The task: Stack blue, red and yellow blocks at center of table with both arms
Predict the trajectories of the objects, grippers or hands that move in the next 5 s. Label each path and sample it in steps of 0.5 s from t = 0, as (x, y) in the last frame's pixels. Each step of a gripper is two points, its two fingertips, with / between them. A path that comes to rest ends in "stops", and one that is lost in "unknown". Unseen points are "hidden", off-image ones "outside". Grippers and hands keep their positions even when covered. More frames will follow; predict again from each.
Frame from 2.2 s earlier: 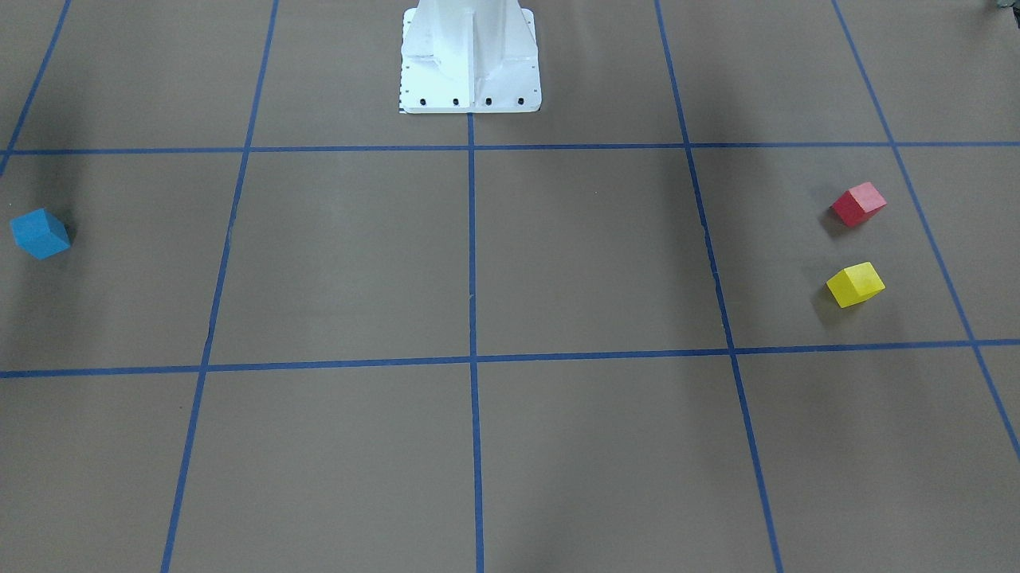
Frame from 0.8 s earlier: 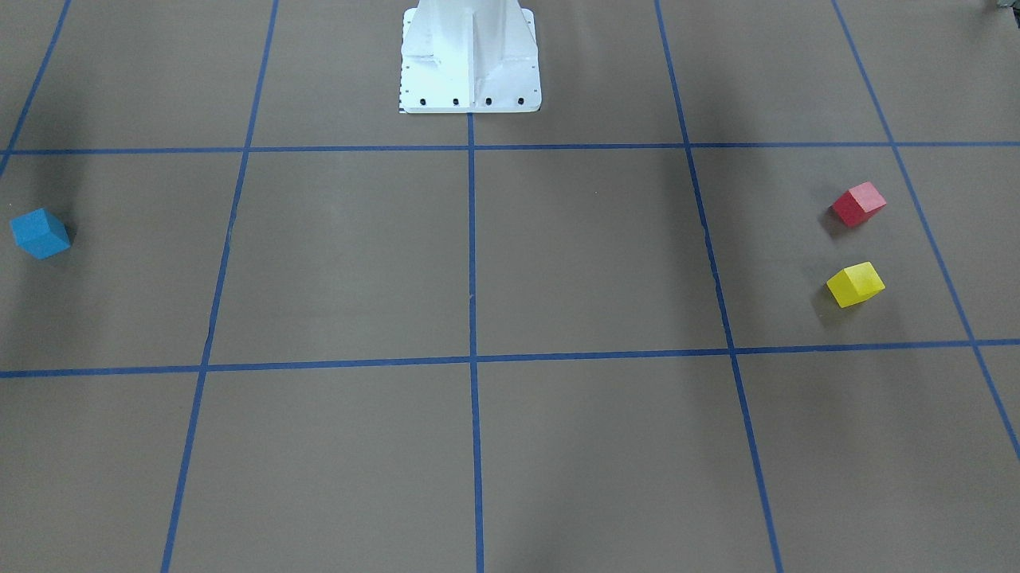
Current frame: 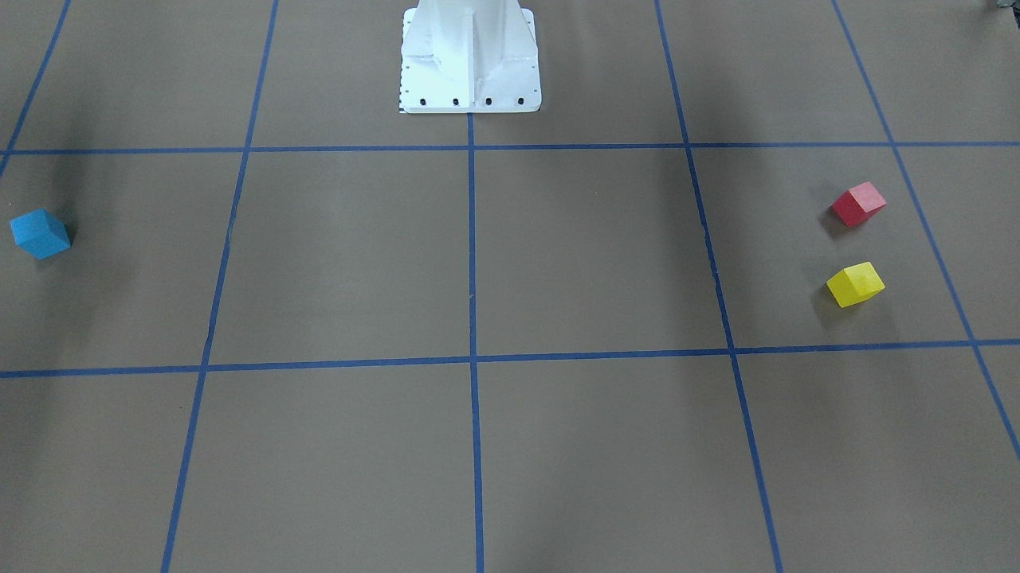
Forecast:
blue block: (40, 234) (40, 234) (40, 234) (40, 234) (40, 234) (41, 235) (41, 235) (97, 250) (201, 277) (309, 300) (445, 293)
robot's right gripper: outside (27, 205)/outside (54, 208)/outside (51, 213)/outside (56, 219)/outside (67, 221)/(11, 244) (63, 230)/(27, 245) (69, 236)/(37, 249) (151, 283)/(118, 294) (332, 298)/(298, 302) (463, 298)/(429, 299)

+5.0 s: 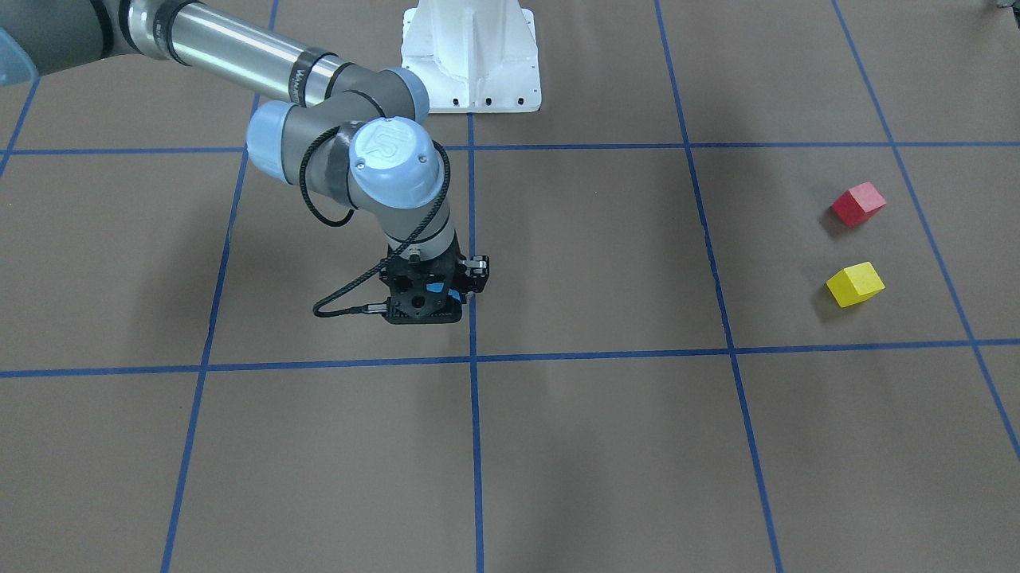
blue block: (445, 293) (452, 294) (459, 295) (465, 296) (469, 297) stops
robot's left gripper: outside outside outside outside outside outside outside/(997, 194) (959, 248)/(904, 251) (936, 232)/(888, 240) (911, 208)/(872, 221) (894, 195)/(856, 210)
robot's right gripper: (461, 298)/(428, 299) (479, 298)/(447, 298) (478, 299)/(446, 299) (485, 300)/(454, 300) (488, 298)/(457, 298) (490, 298)/(458, 299) (504, 289)/(446, 292) (425, 270)/(366, 275) (355, 264)/(297, 266) (334, 262)/(275, 263) (323, 263)/(265, 263)

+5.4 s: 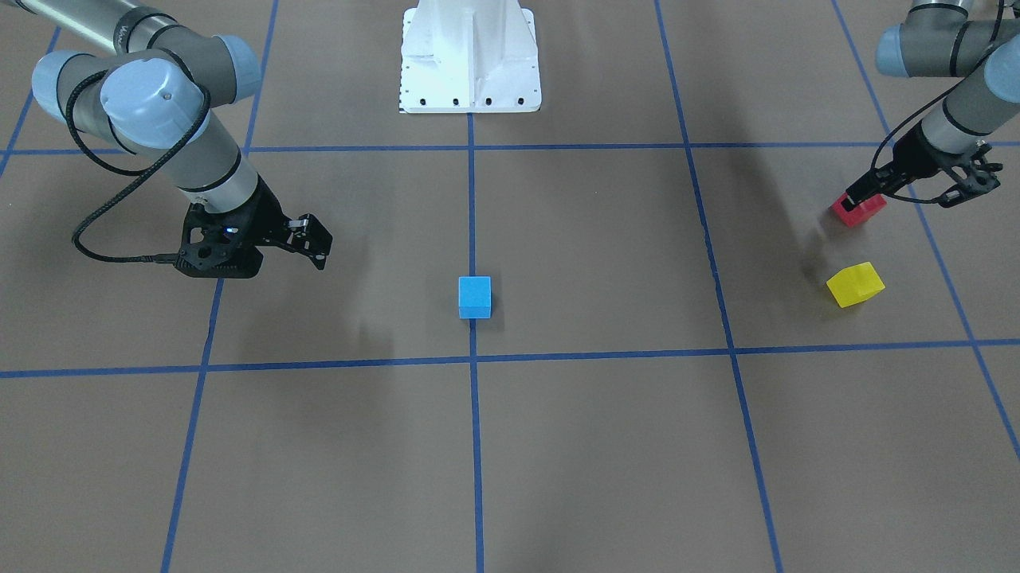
red block: (857, 204) (834, 206) (810, 208) (745, 218) (605, 248) (520, 288) (492, 288) (476, 283) stops
robot's left gripper: (885, 195)/(847, 208) (876, 196)/(842, 208) (858, 199)/(835, 205) (766, 216)/(738, 218) (615, 242)/(579, 241) (533, 286)/(497, 288) (504, 283)/(469, 283) (494, 282)/(460, 282) stops
robot's right gripper: (321, 264)/(263, 264) (317, 265)/(260, 264) (311, 268)/(254, 266) (258, 280)/(198, 280) (163, 291)/(97, 294) (126, 296)/(61, 298) stops

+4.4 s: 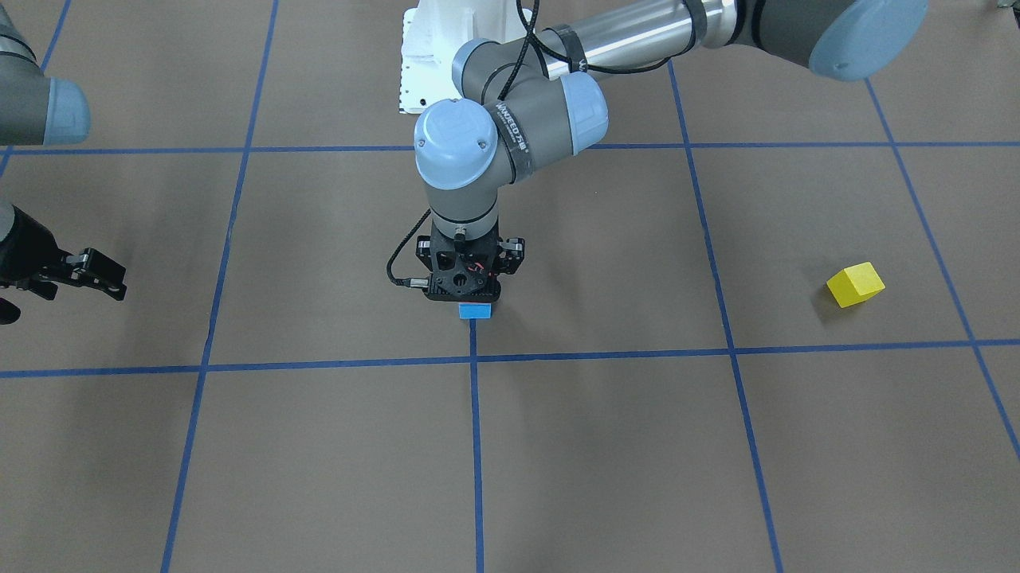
robot's left gripper: (492, 281)/(459, 280) (491, 284)/(457, 282) (490, 284)/(457, 283) (491, 284)/(458, 283) (492, 284)/(459, 282) (491, 283)/(458, 282) (493, 283)/(458, 282) (502, 279)/(444, 277) (540, 260)/(477, 257) (744, 252)/(679, 248) (889, 262)/(829, 265)

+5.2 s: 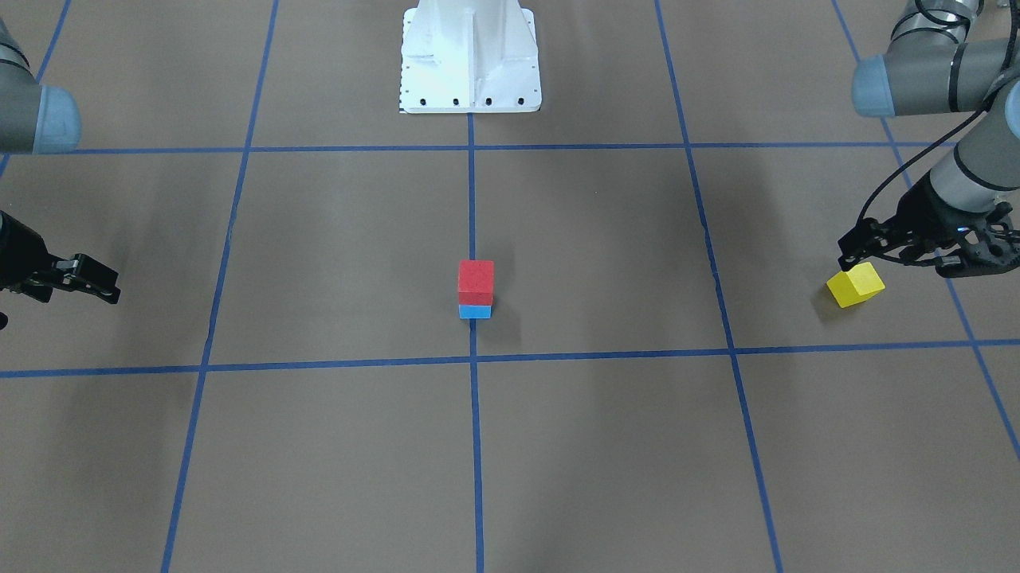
yellow block: (856, 285) (856, 285) (856, 285) (856, 285) (850, 286) (740, 277) (627, 268) (537, 261) (508, 263) (482, 264) (479, 266)
robot's left gripper: (902, 262)/(844, 267) (908, 274)/(857, 282) (897, 284)/(850, 295) (874, 279)/(827, 290) (862, 281)/(832, 288) (822, 290)/(792, 296) (652, 265)/(617, 267) (525, 258)/(489, 259) (496, 260)/(460, 262) stops

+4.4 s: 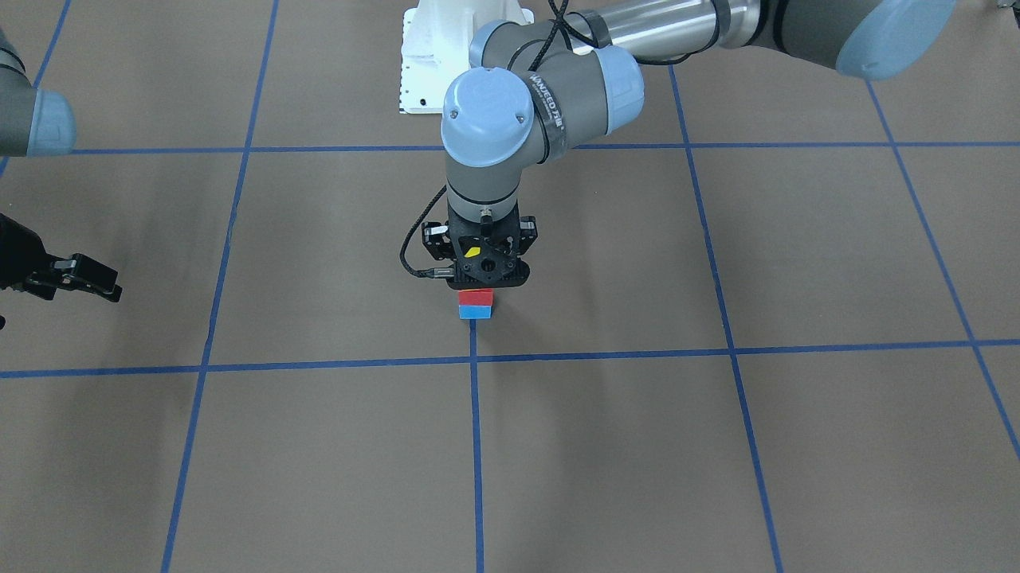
robot's left gripper: (496, 264)/(460, 266) (494, 265)/(458, 266) (494, 267)/(458, 267) (491, 266)/(455, 266) (492, 266)/(456, 266) (493, 266)/(457, 267) (492, 266)/(457, 266) (492, 265)/(456, 265) (505, 261)/(444, 261) (508, 253)/(446, 252) (616, 240)/(552, 237)
robot's right gripper: (117, 295)/(56, 294) (116, 296)/(55, 295) (117, 296)/(55, 295) (116, 297)/(55, 295) (116, 297)/(54, 296) (116, 297)/(54, 296) (116, 297)/(55, 296) (116, 297)/(55, 296) (116, 298)/(55, 296) (116, 298)/(55, 297) (88, 304)/(26, 303)

